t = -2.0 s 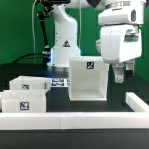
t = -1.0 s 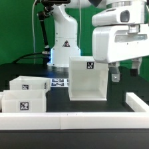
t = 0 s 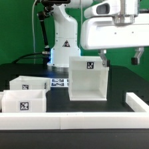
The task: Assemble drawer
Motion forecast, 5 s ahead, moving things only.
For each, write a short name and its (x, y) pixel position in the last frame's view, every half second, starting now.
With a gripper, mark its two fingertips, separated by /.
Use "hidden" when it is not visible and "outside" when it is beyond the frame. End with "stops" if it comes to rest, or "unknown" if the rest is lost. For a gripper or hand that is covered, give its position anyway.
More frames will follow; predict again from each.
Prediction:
white drawer housing: (89, 78) (89, 78) (89, 78) (89, 78) (89, 78) (89, 78) (89, 79) (90, 80) (92, 83) (95, 86) (99, 89)
gripper: (109, 64)/(132, 62) (106, 57)/(129, 56) (103, 54)/(125, 53) (98, 56)/(118, 56) (96, 65)/(116, 64) (103, 64)/(110, 64) (106, 64)/(107, 64) (106, 64)/(107, 64) (110, 68)/(111, 68) (111, 69)/(112, 69) (119, 72)/(120, 72)

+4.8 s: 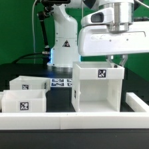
white drawer housing: (98, 89) (100, 89) (103, 90) (105, 89) (107, 88) (110, 88) (117, 90) (119, 91) stops
gripper: (116, 71)/(118, 71) (120, 74)/(122, 74) (123, 73)/(125, 73) (124, 72)/(126, 72) (123, 71)/(125, 71) (121, 71)/(122, 70) (125, 73)/(126, 73) (126, 74)/(127, 74) (123, 75)/(130, 74) (116, 68)/(137, 64) (110, 60)/(135, 54)

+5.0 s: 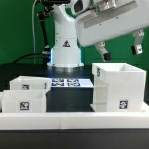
white drawer tray with knob: (24, 103) (24, 103) (24, 103) (24, 103) (24, 103) (24, 103) (24, 103) (24, 103) (25, 103) (27, 103) (31, 101)
gripper: (110, 60)/(135, 54) (100, 60)/(129, 57) (92, 60)/(118, 56) (44, 66)/(70, 63) (47, 67)/(72, 63) (39, 83)/(64, 79) (35, 88)/(60, 84) (33, 98)/(57, 95) (33, 105)/(56, 102) (42, 104)/(46, 103) (44, 104)/(45, 103)

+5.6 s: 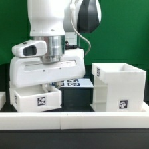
white drawer tray with knob: (37, 98) (43, 99) (49, 100) (55, 101) (64, 101) (72, 103) (72, 104) (80, 106) (86, 105) (86, 105) (85, 105)
gripper: (51, 97)/(52, 97) (51, 97)/(52, 97) (53, 97)/(54, 97) (53, 99)/(53, 98) (54, 99)/(54, 98) (62, 101)/(62, 101) (62, 102)/(61, 101) (69, 103)/(69, 103) (75, 103)/(74, 103) (74, 104)/(74, 103) (73, 104)/(73, 103)

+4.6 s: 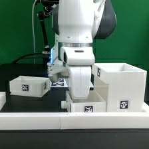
white drawer tray with knob: (85, 105) (85, 105) (85, 105) (86, 105) (87, 105) (89, 106) (95, 106) stops
gripper: (74, 104)/(74, 103) (72, 104)/(72, 103) (75, 104)/(75, 103) (74, 104)/(74, 103) (74, 103)/(74, 103) (75, 104)/(74, 103) (82, 104)/(81, 103) (82, 104)/(81, 104) (84, 101)/(79, 94) (77, 91)/(73, 83) (70, 98)/(65, 89)

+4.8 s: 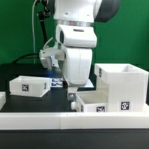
white drawer tray with knob: (96, 106) (96, 106) (96, 106) (96, 106) (97, 106) (103, 105) (110, 105) (114, 105) (117, 105) stops
gripper: (71, 97)/(66, 88) (66, 101)/(61, 91) (64, 111)/(60, 99) (74, 115)/(70, 103) (76, 115)/(72, 103) (83, 115)/(78, 104) (94, 114)/(88, 103) (97, 114)/(91, 103) (97, 115)/(92, 103) (70, 113)/(67, 102) (48, 100)/(50, 90)

